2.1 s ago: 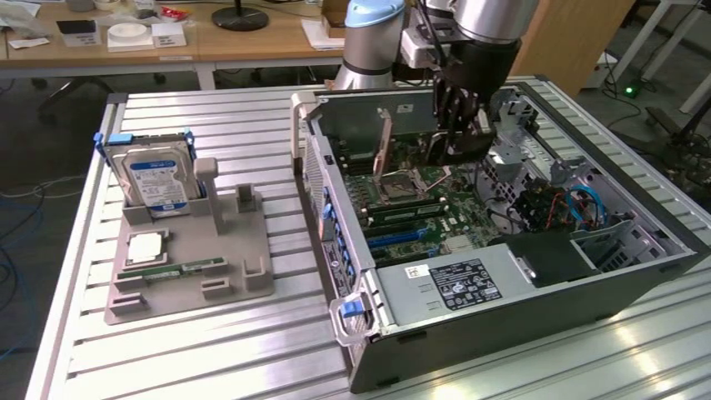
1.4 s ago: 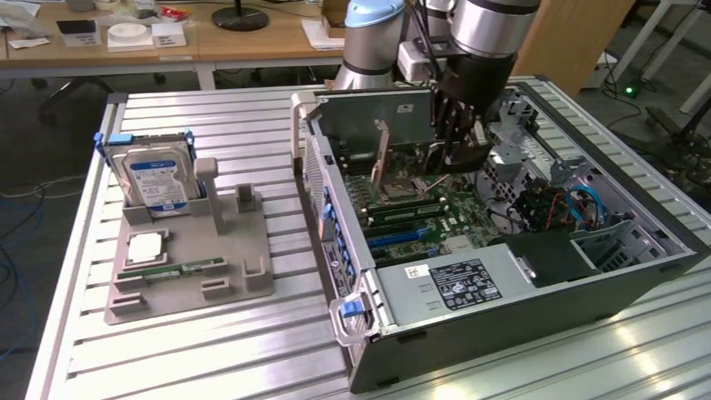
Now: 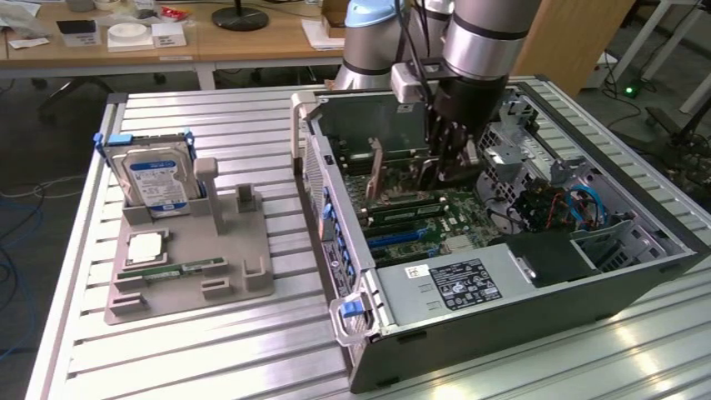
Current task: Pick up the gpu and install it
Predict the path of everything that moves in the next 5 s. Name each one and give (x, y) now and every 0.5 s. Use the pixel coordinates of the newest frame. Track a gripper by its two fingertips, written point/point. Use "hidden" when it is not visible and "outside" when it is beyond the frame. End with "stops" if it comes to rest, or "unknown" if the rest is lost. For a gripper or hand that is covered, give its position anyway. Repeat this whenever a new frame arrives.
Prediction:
graphics card with metal bracket: (420, 177) (418, 181) (415, 185) (412, 189) (412, 191) (411, 194) (408, 199) (405, 202) (405, 206) stops
gripper: (433, 178)/(437, 187) (430, 181)/(434, 191) (427, 185)/(432, 194) (423, 188)/(427, 198) (422, 190)/(427, 200) (421, 194)/(425, 203) (415, 198)/(419, 207) (414, 201)/(419, 211) (412, 204)/(416, 214) (412, 207)/(416, 217) (413, 210)/(417, 220)

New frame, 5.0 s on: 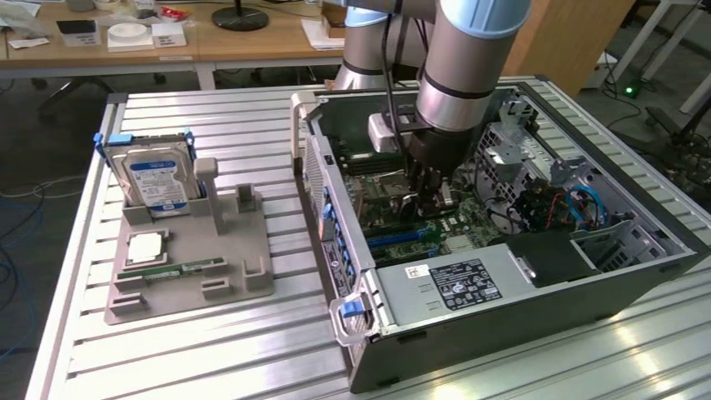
graphics card with metal bracket: (404, 211) (404, 213) (403, 214) (402, 216) (400, 217) (399, 218) (397, 219) (396, 221) stops
gripper: (413, 210)/(417, 220) (412, 212)/(416, 221) (411, 213)/(416, 223) (411, 215)/(415, 225) (409, 217)/(413, 227) (407, 219)/(411, 228) (406, 219)/(409, 229) (404, 221)/(408, 231) stops

